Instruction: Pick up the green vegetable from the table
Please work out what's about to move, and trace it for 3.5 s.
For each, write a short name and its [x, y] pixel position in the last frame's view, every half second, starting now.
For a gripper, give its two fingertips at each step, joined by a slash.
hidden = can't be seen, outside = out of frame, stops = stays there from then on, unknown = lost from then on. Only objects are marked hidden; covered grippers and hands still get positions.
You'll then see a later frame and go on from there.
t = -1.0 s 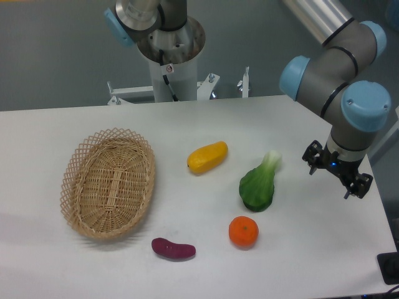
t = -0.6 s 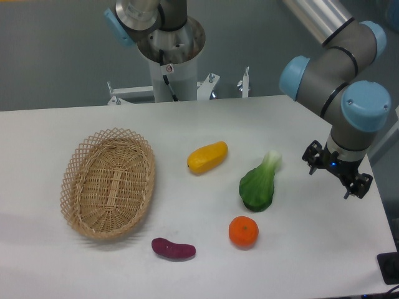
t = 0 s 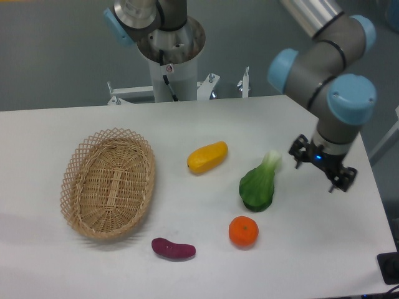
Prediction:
green bok choy: [259, 184] [259, 184] [259, 184] [259, 184] [257, 183] [268, 179] [285, 181] [303, 188]
gripper: [333, 189]/[302, 168] [295, 173]/[269, 151] [279, 170]/[255, 149] [279, 174]/[255, 154] [274, 174]/[260, 163] [287, 166]/[278, 159] [306, 160]/[297, 152] [321, 171]/[310, 163]

